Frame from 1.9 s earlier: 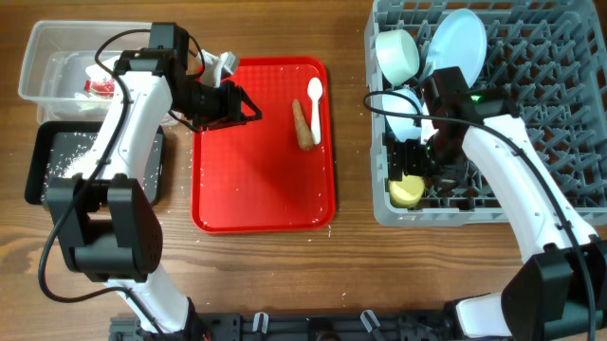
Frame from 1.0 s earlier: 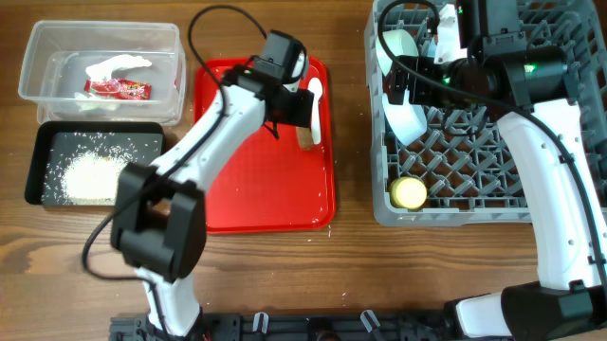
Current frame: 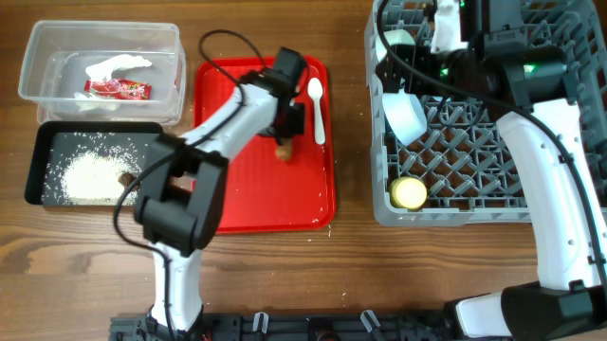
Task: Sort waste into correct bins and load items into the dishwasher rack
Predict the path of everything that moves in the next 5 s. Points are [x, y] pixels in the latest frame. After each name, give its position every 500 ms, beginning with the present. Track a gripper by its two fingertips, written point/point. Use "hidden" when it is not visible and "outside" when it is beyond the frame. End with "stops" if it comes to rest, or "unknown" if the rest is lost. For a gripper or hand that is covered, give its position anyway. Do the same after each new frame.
carrot: [283, 138] [162, 145] [142, 166] stops
white plastic spoon: [317, 110] [317, 110] [317, 110] [317, 110] [308, 108] [304, 106] [297, 101] hidden hidden [447, 154] [444, 160]
robot's left gripper: [285, 129]/[287, 129] [140, 124]/[143, 123] [117, 176]/[134, 159] [93, 156]/[121, 129] [91, 155]/[128, 120] stops
robot's right gripper: [377, 67]/[423, 71] [287, 64]/[325, 64] [287, 80]/[322, 80] [293, 103]/[325, 104] [308, 105]/[312, 105] [306, 101]/[307, 101] [295, 99]/[303, 101] [297, 107]/[298, 107] [478, 71]/[479, 72] [467, 147]/[468, 149] [478, 88]/[514, 131]

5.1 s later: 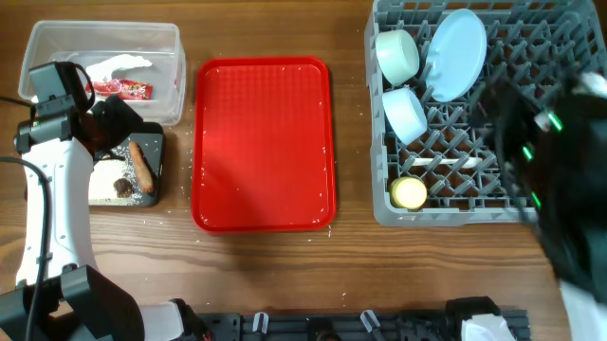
robot's left gripper: [92, 154]/[129, 120] [92, 154]/[129, 120] [92, 154]/[129, 120] [92, 154]/[129, 120] [92, 154]/[129, 120] [88, 115]/[132, 84] [134, 175]/[176, 161] [140, 187]/[181, 174] [145, 187]/[186, 175] stops
robot's right gripper: [488, 91]/[537, 124] [525, 168]/[586, 190] [461, 149]/[511, 156] [445, 169]/[486, 175] stops

